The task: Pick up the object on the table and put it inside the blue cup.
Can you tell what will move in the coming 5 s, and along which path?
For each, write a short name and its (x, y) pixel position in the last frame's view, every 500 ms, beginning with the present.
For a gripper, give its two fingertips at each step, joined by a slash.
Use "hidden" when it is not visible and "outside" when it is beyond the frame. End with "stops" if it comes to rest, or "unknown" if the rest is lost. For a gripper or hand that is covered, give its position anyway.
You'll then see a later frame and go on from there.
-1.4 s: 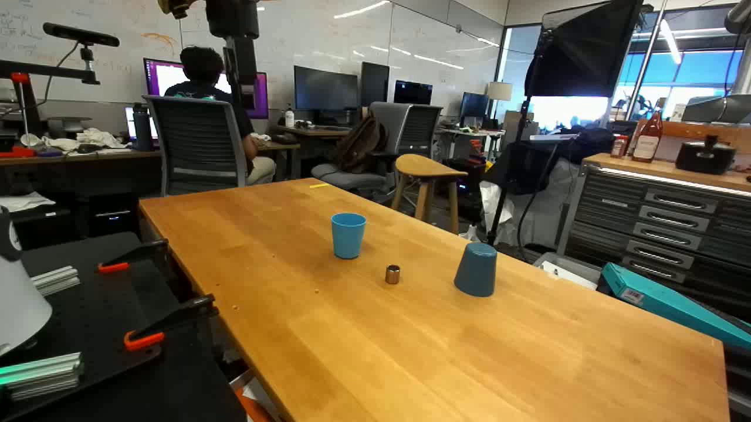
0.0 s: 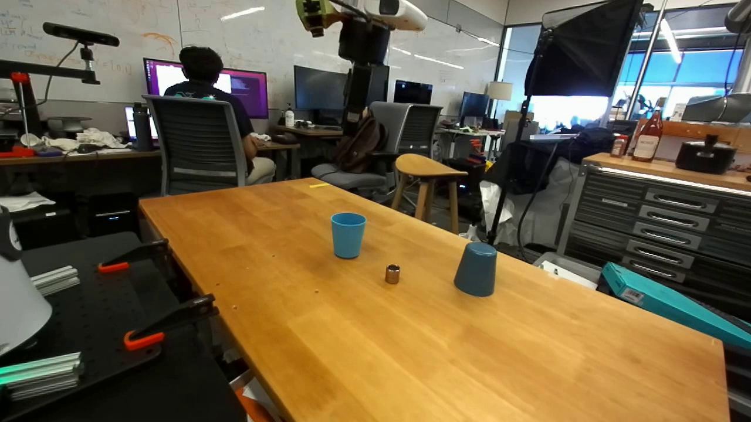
small metal cylinder: (392, 274) (392, 274) (392, 274) (392, 274) (392, 274) (392, 273) (397, 271) (405, 272) stops
gripper: (350, 138)/(347, 132) (356, 194)/(360, 180) (377, 242)/(384, 222) (384, 276)/(393, 253) (393, 284)/(400, 267) (389, 281)/(396, 267) (384, 278)/(390, 263) (394, 270)/(395, 269) (395, 271)/(399, 261) (396, 273)/(406, 251) (403, 275)/(411, 255)

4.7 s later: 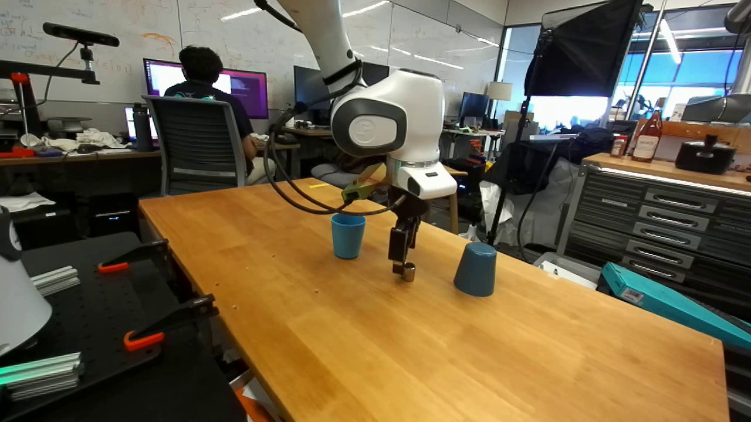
small metal cylinder: (408, 272) (408, 272) (408, 272) (394, 228) (372, 206) (352, 199) (346, 216) hidden hidden hidden hidden
gripper: (398, 273)/(408, 249) (405, 275)/(411, 259) (409, 275)/(412, 266) (394, 237)/(397, 230) (372, 193)/(374, 187) (351, 200)/(353, 195) (349, 219)/(351, 213) (347, 241)/(350, 234) (353, 245)/(356, 238) (358, 229)/(362, 218) (360, 184)/(360, 183)

